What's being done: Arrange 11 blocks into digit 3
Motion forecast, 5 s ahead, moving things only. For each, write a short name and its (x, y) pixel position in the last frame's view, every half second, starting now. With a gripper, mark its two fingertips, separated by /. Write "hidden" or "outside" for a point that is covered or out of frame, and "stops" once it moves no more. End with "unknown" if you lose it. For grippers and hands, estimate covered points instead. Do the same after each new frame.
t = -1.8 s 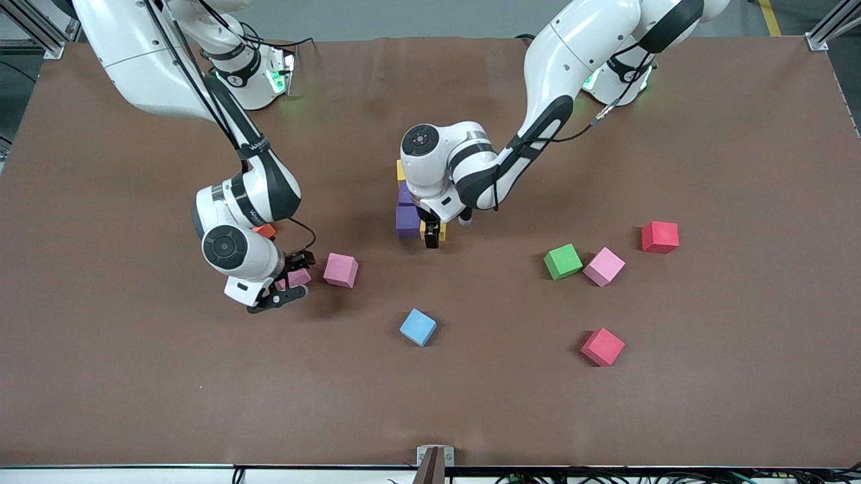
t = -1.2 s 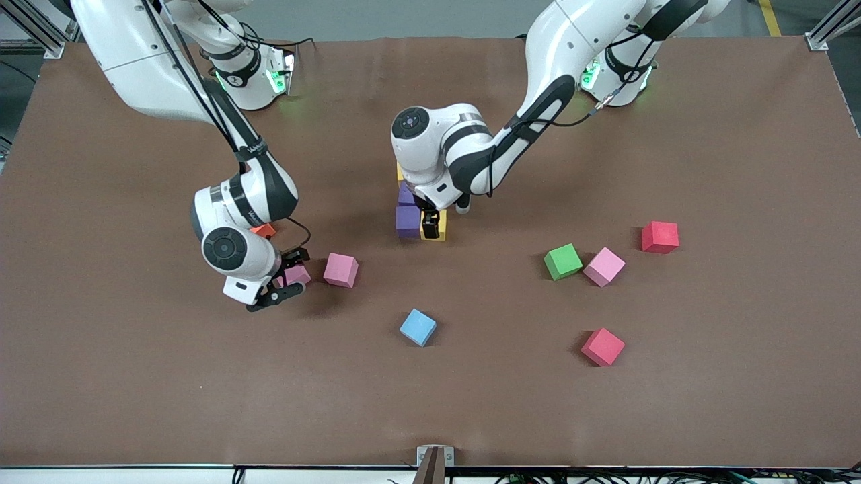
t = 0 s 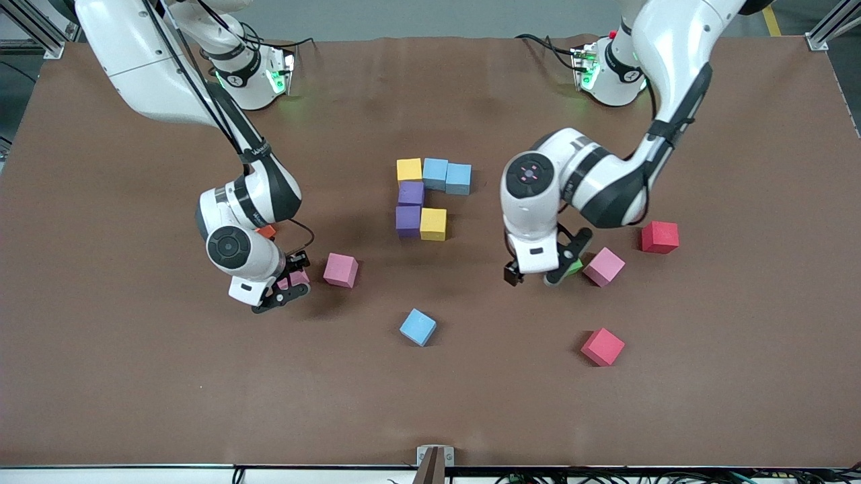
pink cube: (293, 276) (293, 274) (300, 268) (378, 256) (388, 256) (400, 251) (405, 248) stops
green cube: (562, 261) (562, 261) (562, 261) (562, 261) (562, 261) (562, 261) (561, 261) (555, 260) (542, 259) stops
robot's left gripper: (520, 279)/(543, 248) (560, 280)/(592, 258) (559, 283)/(592, 266) (549, 279)/(582, 264) (550, 273)/(583, 260) (552, 270)/(581, 259) (552, 271)/(572, 261) (555, 271)/(571, 257) (541, 272)/(550, 252) stops
robot's right gripper: (278, 277)/(299, 268) (270, 278)/(292, 269) (282, 265)/(306, 259) (367, 250)/(391, 248) (374, 253)/(397, 253) (389, 245)/(411, 245) (395, 245)/(416, 245) stops

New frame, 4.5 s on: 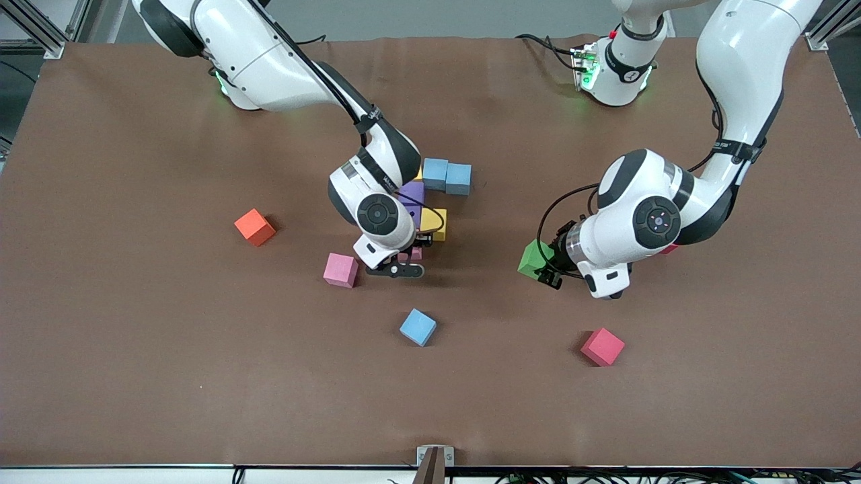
green cube: (537, 259) (535, 259) (535, 259) (534, 259) (534, 259) (526, 255) (518, 252) (502, 245) (484, 237) (476, 234) (467, 229)
robot's left gripper: (539, 273)/(547, 252) (538, 273)/(547, 252) (538, 272)/(546, 252) (537, 272)/(546, 251) (537, 272)/(545, 252) (528, 269)/(537, 248) (521, 265)/(529, 244) (505, 259)/(511, 237) (485, 250)/(489, 230) (477, 241)/(477, 221) (470, 237)/(469, 217)
robot's right gripper: (398, 242)/(419, 243) (398, 242)/(419, 243) (398, 240)/(422, 241) (395, 244)/(430, 245) (360, 259)/(399, 264) (252, 295)/(290, 312) (169, 277)/(212, 296) (106, 266)/(153, 281) (70, 254)/(123, 261) (80, 234)/(131, 240) (105, 214)/(156, 214)

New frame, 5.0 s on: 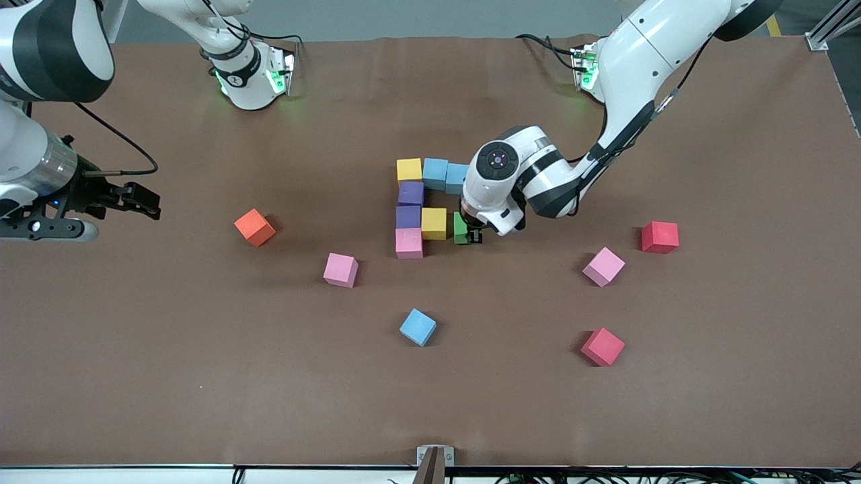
orange cube: (254, 227) (254, 227) (254, 227) (254, 227) (254, 227) (254, 227) (254, 227) (255, 228) (256, 229) (255, 234) (267, 243)
robot's left gripper: (470, 237)/(469, 217) (470, 237)/(470, 218) (465, 238)/(466, 219) (462, 236)/(463, 217) (462, 236)/(463, 217) (463, 236)/(463, 217) (462, 236)/(462, 217) (461, 234)/(461, 216) (460, 238)/(461, 206) stops
robot's right gripper: (106, 214)/(156, 215) (128, 230)/(173, 231) (159, 239)/(200, 242) (221, 235)/(259, 229) (229, 239)/(264, 225) (237, 236)/(269, 219) (233, 237)/(263, 219) (237, 234)/(266, 216) (244, 235)/(269, 220) (248, 236)/(267, 224) (238, 252)/(260, 241)

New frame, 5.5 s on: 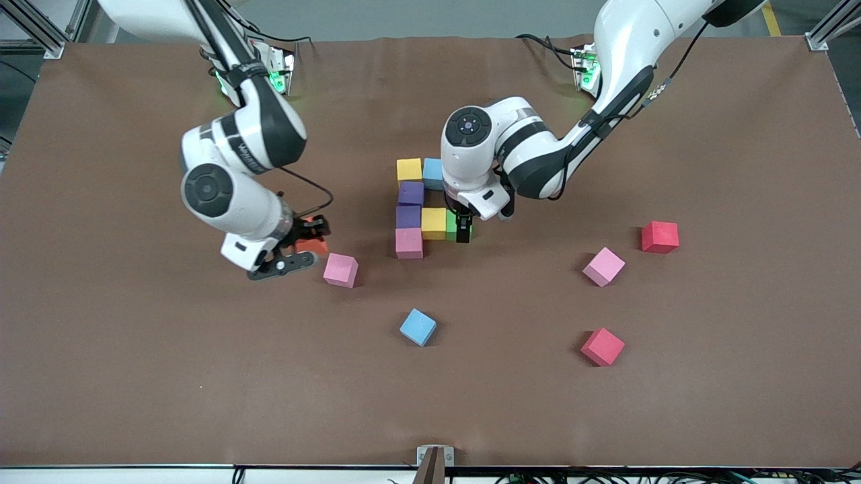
orange cube: (309, 243) (366, 249) (373, 254) (394, 260) (409, 266) stops
robot's left gripper: (463, 237)/(465, 203) (478, 252)/(485, 216) (523, 283)/(539, 246) (582, 306)/(610, 275) (620, 312)/(657, 290) (622, 315)/(660, 297) (623, 321)/(662, 308) (616, 306)/(652, 287) (602, 289)/(636, 270) (608, 286)/(636, 262) (602, 281)/(630, 258)
robot's right gripper: (297, 244)/(322, 237) (351, 249)/(376, 246) (358, 252)/(383, 249) (378, 263)/(402, 261) (399, 265)/(423, 264) (400, 267)/(423, 266) (398, 268)/(421, 268) (397, 268)/(420, 268) (398, 267)/(421, 267) (394, 268)/(428, 267) (384, 264)/(421, 263)

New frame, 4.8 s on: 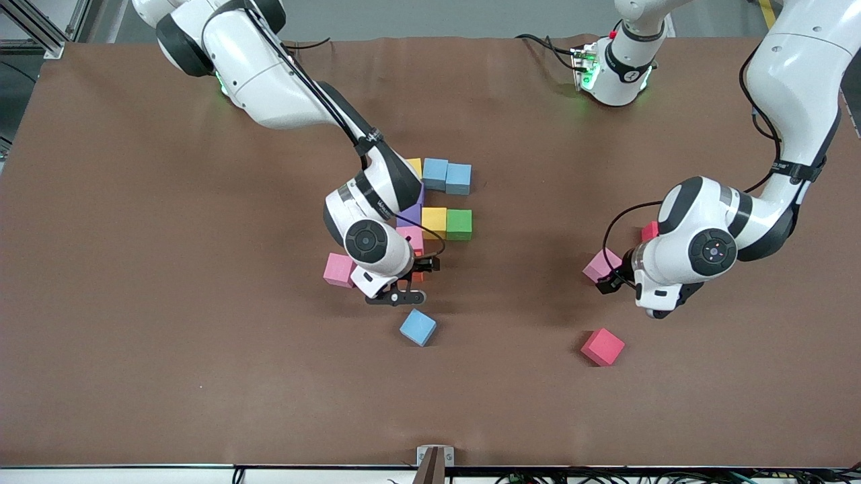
pink cube: (604, 266) (604, 266) (604, 266) (604, 266) (605, 268) (594, 275) (563, 272) (546, 272) (529, 277) (502, 282) (474, 287)
robot's left gripper: (602, 282)/(630, 258) (597, 281)/(624, 258) (595, 278)/(622, 256) (594, 279)/(620, 258) (602, 282)/(619, 268) (597, 291)/(612, 275) (557, 287)/(571, 269) (546, 285)/(559, 267) (528, 292)/(539, 271) (507, 298)/(515, 276) (476, 302)/(480, 279)
robot's right gripper: (394, 268)/(429, 267) (351, 270)/(391, 272) (239, 296)/(284, 308) (149, 283)/(192, 303) (94, 269)/(141, 281) (55, 256)/(105, 263) (57, 249)/(108, 252) (53, 245)/(106, 247) (49, 247)/(102, 249) stops

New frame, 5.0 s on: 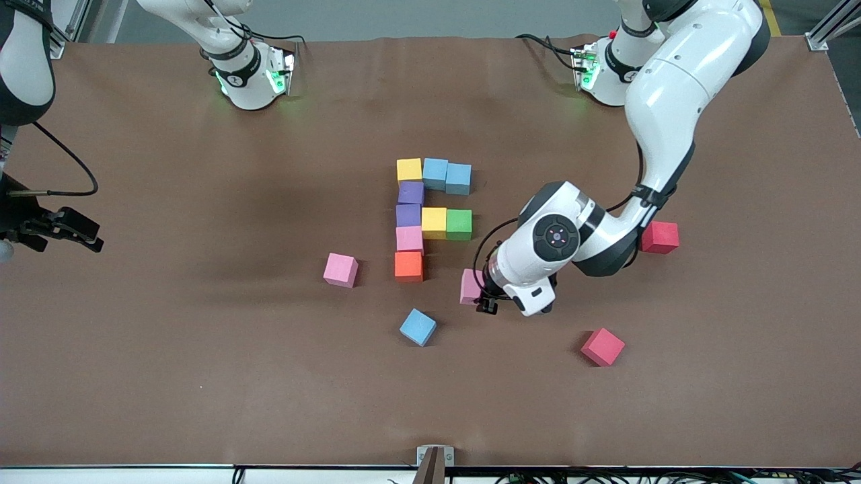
pink cube: (475, 288) (464, 284) (452, 280) (441, 276) (438, 271) stops
robot's left gripper: (478, 302)/(482, 279) (463, 297)/(466, 275) (453, 293)/(455, 271) (444, 289)/(446, 267) (440, 282)/(441, 261) (441, 282)/(442, 261) (439, 281)/(441, 260) (438, 280)/(440, 259) (438, 280)/(440, 259) (437, 286)/(441, 253) (431, 284)/(436, 249)

